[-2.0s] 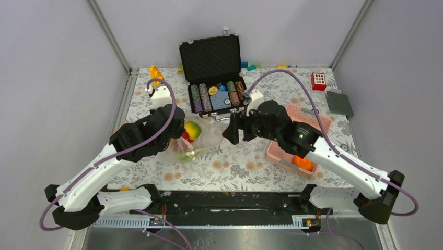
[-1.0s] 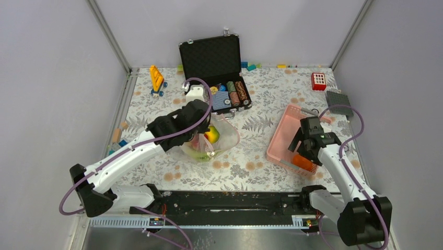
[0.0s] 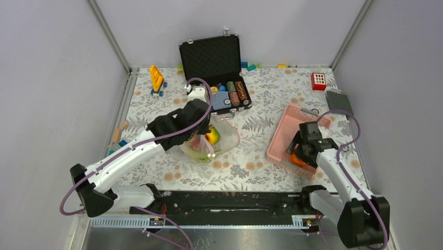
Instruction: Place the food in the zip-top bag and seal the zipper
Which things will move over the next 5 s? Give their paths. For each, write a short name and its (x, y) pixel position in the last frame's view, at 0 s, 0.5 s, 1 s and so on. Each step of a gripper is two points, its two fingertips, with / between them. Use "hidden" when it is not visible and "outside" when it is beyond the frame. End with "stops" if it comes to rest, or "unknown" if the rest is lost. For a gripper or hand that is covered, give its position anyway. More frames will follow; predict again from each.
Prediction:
clear zip-top bag: (211, 140) (211, 140) (212, 140) (212, 141) (211, 141) (211, 140) (213, 134) (210, 131) (224, 124) (223, 135) (223, 145)
orange fruit: (300, 158) (292, 143) (272, 140) (249, 144) (233, 145) (217, 147) (218, 140) (214, 136) (222, 134) (221, 142) (221, 150)
green-yellow mango: (212, 135) (213, 137) (214, 137) (214, 137) (215, 137) (216, 137) (216, 131) (215, 128) (235, 126) (236, 138) (237, 150)
green celery stalk: (199, 155) (200, 156) (201, 156) (200, 156) (201, 156) (202, 155) (203, 150) (199, 146) (207, 139) (207, 142) (206, 145)
red grape bunch: (197, 144) (198, 144) (199, 144) (199, 144) (200, 144) (201, 144) (199, 139) (199, 135) (223, 119) (233, 129) (241, 138)
yellow fruit: hidden hidden hidden hidden hidden hidden hidden hidden (242, 108) (248, 125) (253, 142)
robot's left gripper: (206, 123)/(207, 123) (209, 125)/(210, 125) (213, 126)/(213, 126) (213, 127)/(214, 127) (215, 128)/(216, 128) (216, 127)/(216, 127) (211, 117)/(212, 117) (205, 114)/(205, 114) (218, 104)/(219, 104) (228, 122)/(228, 123) (232, 124)/(233, 124)
robot's right gripper: (291, 153)/(308, 162) (281, 138)/(298, 143) (266, 142)/(277, 138) (238, 146)/(247, 139) (221, 134)/(235, 129) (220, 134)/(238, 129) (259, 128)/(280, 126) (287, 137)/(310, 136) (274, 137)/(295, 127) (244, 153)/(248, 128) (231, 151)/(234, 126)

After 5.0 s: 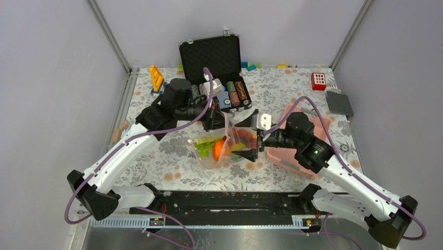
clear zip-top bag: (223, 145) (225, 144) (229, 142) (235, 138) (242, 134) (246, 132) (249, 133) (251, 135) (251, 137) (251, 137) (242, 136)
orange fruit: (221, 150) (219, 150) (219, 148) (226, 144) (232, 139) (237, 137) (239, 139) (240, 142) (241, 144) (243, 145) (233, 145)
green-yellow mango: (237, 150) (235, 152) (236, 153) (241, 151) (246, 150) (250, 150) (253, 151) (255, 154) (255, 155) (259, 154) (250, 152)
green celery stalk: (206, 145) (205, 145) (206, 142) (213, 135) (219, 127) (224, 125) (228, 126) (228, 130) (228, 133) (229, 135) (222, 135)
red grape bunch: (242, 138) (236, 141) (237, 142) (244, 142) (251, 142) (257, 143) (259, 144) (258, 144) (258, 145) (257, 147) (243, 150)
yellow fruit: (253, 142) (255, 146) (256, 151) (258, 154) (261, 157) (262, 159) (263, 160) (265, 160) (266, 160) (256, 160) hidden
robot's left gripper: (232, 124)/(233, 124) (232, 123)/(233, 123) (232, 126)/(232, 126) (213, 111)/(229, 122) (195, 122)/(211, 132) (210, 118)/(219, 132) (222, 116)/(226, 127) (227, 120)/(228, 125) (229, 117)/(229, 125) (230, 123)/(230, 124) (222, 126)/(222, 127)
robot's right gripper: (232, 151)/(234, 126) (229, 146)/(233, 125) (228, 135)/(228, 135) (242, 135)/(242, 135) (259, 126)/(259, 126) (266, 129)/(266, 129) (269, 133)/(269, 133) (270, 135)/(270, 135) (270, 135)/(270, 135) (273, 133)/(273, 133) (272, 127)/(279, 124)

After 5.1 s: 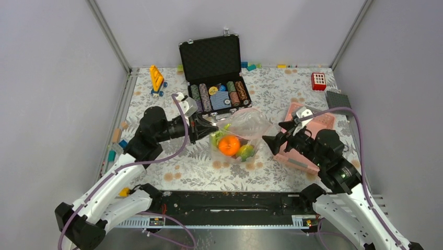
clear zip-top bag: (238, 136) (234, 138) (232, 140) (234, 143) (234, 143) (234, 143) (231, 144) (231, 143) (226, 139) (217, 134) (206, 130)
orange fruit: (229, 145) (227, 143) (226, 143) (229, 147) (229, 147) (228, 148) (225, 149) (225, 147) (221, 141) (210, 135) (198, 129)
green-yellow mango: (246, 151) (241, 153) (238, 154) (241, 158) (241, 158) (240, 158) (238, 158) (238, 156) (234, 150) (224, 145) (212, 142)
green celery stalk: (219, 135) (217, 133) (217, 132) (217, 137) (217, 137) (217, 137) (215, 139) (215, 137) (209, 131) (197, 125) (186, 119)
red grape bunch: (237, 151) (231, 152) (226, 154) (227, 157) (227, 157) (227, 157) (223, 159) (222, 158) (219, 155) (210, 149) (198, 144)
robot's left gripper: (218, 127)/(219, 128) (217, 122)/(218, 122) (224, 118)/(225, 119) (226, 123)/(226, 123) (225, 123)/(226, 124) (225, 124)/(225, 125) (220, 126)/(220, 126) (218, 120)/(219, 121) (209, 114)/(210, 115) (195, 106)/(196, 106) (189, 101)/(190, 101)
robot's right gripper: (263, 136)/(278, 123) (249, 129)/(256, 104) (227, 125)/(229, 107) (223, 124)/(224, 116) (222, 120)/(222, 117) (221, 120)/(221, 118) (221, 124)/(221, 121) (228, 122)/(229, 120) (246, 121)/(247, 119) (259, 117)/(260, 115) (250, 128)/(251, 126)

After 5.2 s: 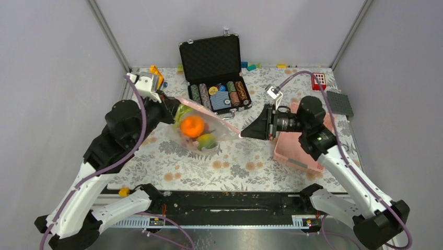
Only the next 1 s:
clear zip-top bag: (201, 128) (212, 147) (229, 164)
orange fruit: (192, 126) (215, 139) (234, 150)
green-yellow mango: (206, 141) (217, 158) (242, 169)
green celery stalk: (180, 116) (193, 138) (213, 159)
red grape bunch: (192, 142) (201, 155) (225, 170)
yellow fruit: hidden (198, 173) (223, 190)
robot's left gripper: (180, 98)/(181, 98) (215, 111)/(215, 112) (207, 110)/(227, 114)
robot's right gripper: (241, 134)/(241, 133) (252, 145)/(253, 145) (274, 137)/(294, 140)

